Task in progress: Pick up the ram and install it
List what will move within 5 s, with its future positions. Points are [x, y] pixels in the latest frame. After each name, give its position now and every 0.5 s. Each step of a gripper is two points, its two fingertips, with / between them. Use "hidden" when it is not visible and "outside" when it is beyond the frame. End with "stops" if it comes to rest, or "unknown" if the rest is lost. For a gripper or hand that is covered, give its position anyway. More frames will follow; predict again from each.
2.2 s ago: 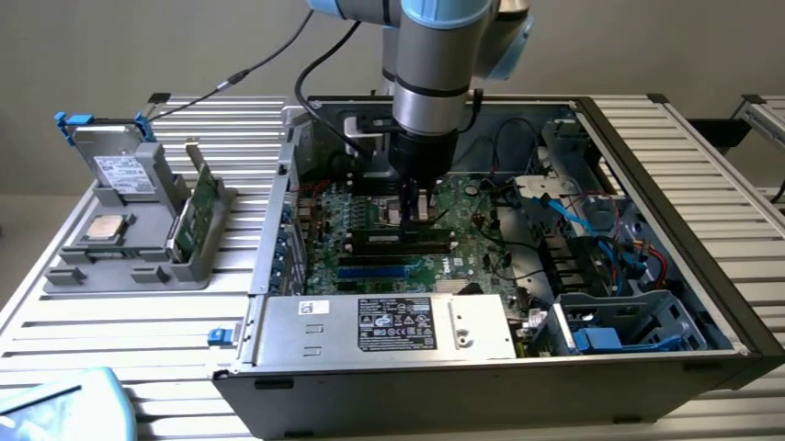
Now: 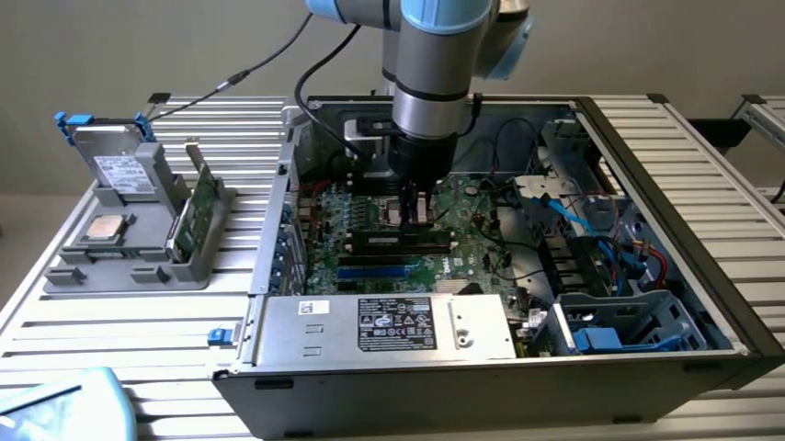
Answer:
gripper: [406, 239]/[407, 241] [406, 239]/[407, 241] [406, 240]/[407, 242] [406, 240]/[407, 242] [406, 241]/[407, 243] [406, 241]/[407, 243] [406, 241]/[407, 243] [405, 235]/[407, 248] [405, 229]/[409, 250] [405, 221]/[409, 245] [406, 216]/[410, 240]

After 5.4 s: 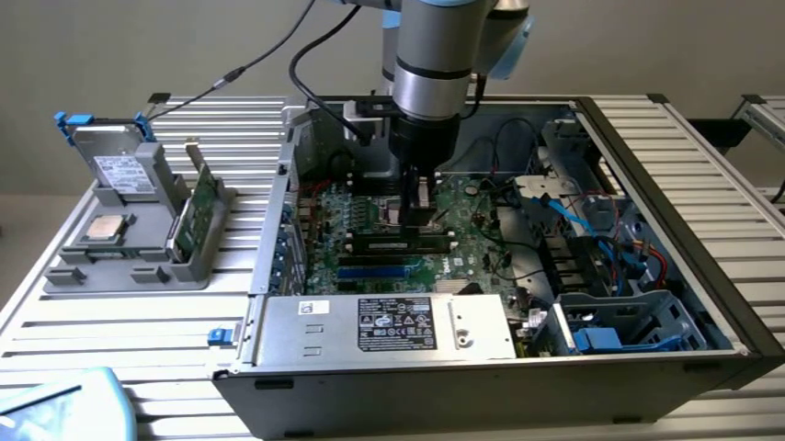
gripper: [406, 220]/[409, 237] [407, 227]/[408, 231] [407, 229]/[407, 229] [407, 229]/[407, 229] [414, 228]/[414, 229] [427, 228]/[427, 228] stops

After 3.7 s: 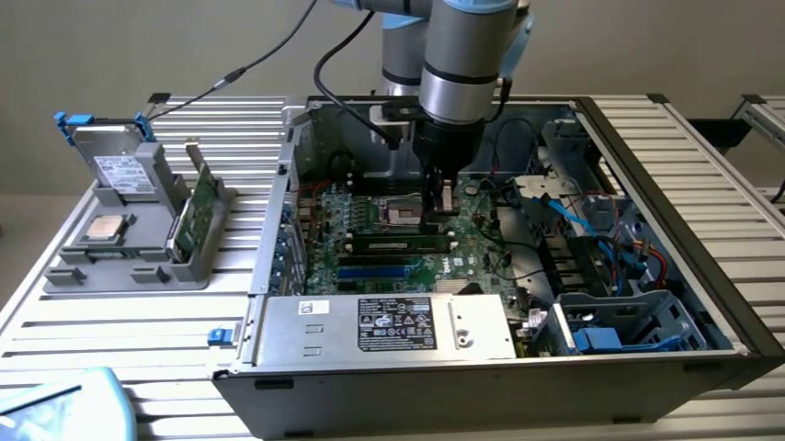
gripper: [427, 230]/[427, 230] [427, 232]/[427, 232] [427, 232]/[427, 233] [427, 234]/[427, 234] [427, 236]/[427, 236] [427, 237]/[427, 237] [427, 232]/[427, 232] [423, 231]/[423, 231] [414, 231]/[414, 231] [406, 231]/[406, 232] [397, 232]/[397, 232]

